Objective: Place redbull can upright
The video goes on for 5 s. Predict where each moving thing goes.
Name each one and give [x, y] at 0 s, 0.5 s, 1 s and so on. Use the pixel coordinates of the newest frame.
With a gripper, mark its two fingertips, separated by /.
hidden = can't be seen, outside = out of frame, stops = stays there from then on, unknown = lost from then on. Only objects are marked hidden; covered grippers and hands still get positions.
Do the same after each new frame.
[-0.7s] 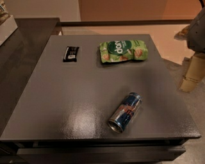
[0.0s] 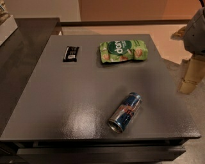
blue and silver Red Bull can: [125, 112] [125, 112] [125, 112] [125, 112] [125, 112] [125, 112] [125, 112] [125, 112] [122, 107] [117, 99] [112, 89]
robot gripper with beige fingers: [171, 37]/[181, 93] [153, 49]/[175, 106] [135, 60]/[170, 118] [118, 73]/[165, 129] [104, 89]/[160, 136] [102, 98]/[153, 136] [99, 106]/[146, 135] [107, 113]/[133, 129] [106, 107]/[128, 121] [102, 97]/[121, 113] [98, 85]/[111, 103]

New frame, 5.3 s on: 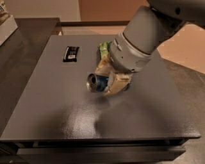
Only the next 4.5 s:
blue and silver Red Bull can: [108, 83] [103, 79] [101, 77] [102, 74] [103, 76] [104, 80] [105, 82] [106, 84] [108, 86] [108, 88]
robot gripper with beige fingers: [95, 76]/[104, 95] [92, 69]/[97, 88] [93, 66]/[94, 82] [96, 63]/[95, 79] [99, 64]/[96, 80] [101, 67]/[98, 83] [103, 70]/[100, 86] [105, 72]/[101, 89] [106, 74]/[102, 91] [105, 64]/[112, 106]

